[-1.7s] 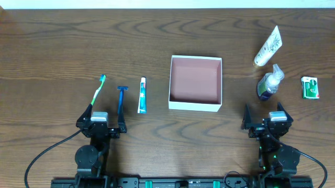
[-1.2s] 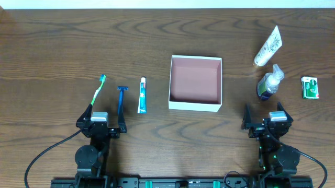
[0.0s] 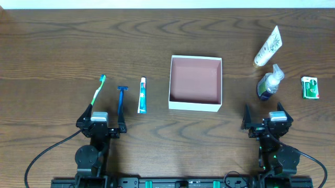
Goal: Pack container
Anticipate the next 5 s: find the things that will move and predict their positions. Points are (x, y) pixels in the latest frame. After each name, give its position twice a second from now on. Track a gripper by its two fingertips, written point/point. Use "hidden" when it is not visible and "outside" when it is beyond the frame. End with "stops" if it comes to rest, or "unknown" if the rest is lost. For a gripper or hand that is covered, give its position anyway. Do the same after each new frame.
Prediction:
robot's left gripper: (92, 105)/(121, 108) (92, 105)/(121, 108) (92, 105)/(121, 108) (92, 105)/(121, 108) (101, 103)/(130, 111) (96, 96)/(126, 104) (102, 84)/(129, 87) (120, 88)/(146, 91) (123, 91)/(148, 91) (131, 91)/(155, 91) (132, 94)/(155, 94)

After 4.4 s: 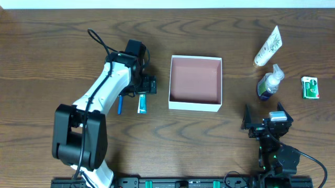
teal toothpaste tube: (142, 96) (142, 96) (142, 96) (142, 96) (142, 96) (142, 96) (142, 96) (142, 96) (142, 96) (144, 79) (167, 65)
robot's left gripper: (131, 91)/(155, 91) (132, 94)/(155, 94) (133, 93)/(156, 92) (133, 94)/(156, 94) (133, 94)/(156, 94) (133, 95)/(156, 95) (133, 95)/(155, 95) (138, 94)/(149, 94) (142, 96)/(144, 96) (143, 85)/(145, 85) (172, 60)/(174, 60)

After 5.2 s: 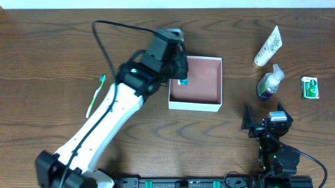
teal toothpaste tube: (182, 63) (186, 74) (184, 79) (182, 81) (181, 83) (181, 84) stops
robot's left gripper: (186, 62)/(188, 62) (191, 74)/(192, 74) (187, 77)/(189, 78) (184, 80)/(187, 80) (183, 84)/(186, 84) (182, 85)/(187, 86) (182, 85)/(187, 86) (182, 64)/(191, 65) (118, 76)/(133, 75) (115, 94)/(129, 93) (112, 97)/(127, 95)

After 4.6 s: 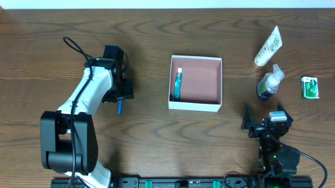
blue razor: (121, 99) (121, 99) (121, 99) (121, 99) (121, 100) hidden hidden hidden (184, 80) (185, 84) (191, 87)
robot's left gripper: (114, 96)/(130, 95) (111, 97)/(127, 96) (113, 100)/(128, 99) (113, 101)/(129, 100) (118, 100)/(126, 100) (121, 101)/(122, 101) (146, 56)/(147, 56) (189, 71)/(190, 71) (188, 82)/(189, 82) (184, 81)/(186, 82) (183, 81)/(186, 82)

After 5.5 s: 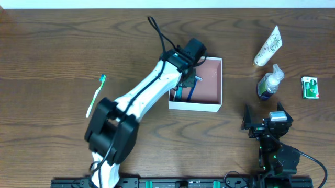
robot's left gripper: (182, 80)/(185, 80) (123, 65)/(138, 66) (83, 75)/(104, 73) (80, 80)/(100, 78) (79, 88)/(104, 85) (82, 96)/(107, 93) (83, 99)/(108, 96) (83, 98)/(107, 95) (85, 102)/(109, 99) (90, 101)/(107, 99) (93, 104)/(110, 102)

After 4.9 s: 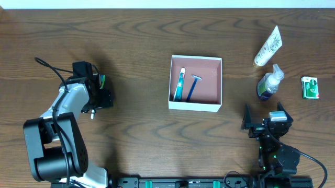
green and white toothbrush: (98, 97) (99, 97) (99, 97) (99, 97) (100, 97) (104, 87) (132, 73) (180, 69) (183, 72) (181, 75) (179, 77)
robot's left gripper: (92, 103)/(109, 100) (94, 103)/(111, 101) (94, 100)/(108, 98) (96, 101)/(107, 99) (98, 99)/(103, 98) (102, 97)/(103, 97) (132, 64)/(133, 65) (187, 79)/(187, 79) (186, 77)/(187, 77) (183, 79)/(184, 79) (181, 84)/(182, 84)

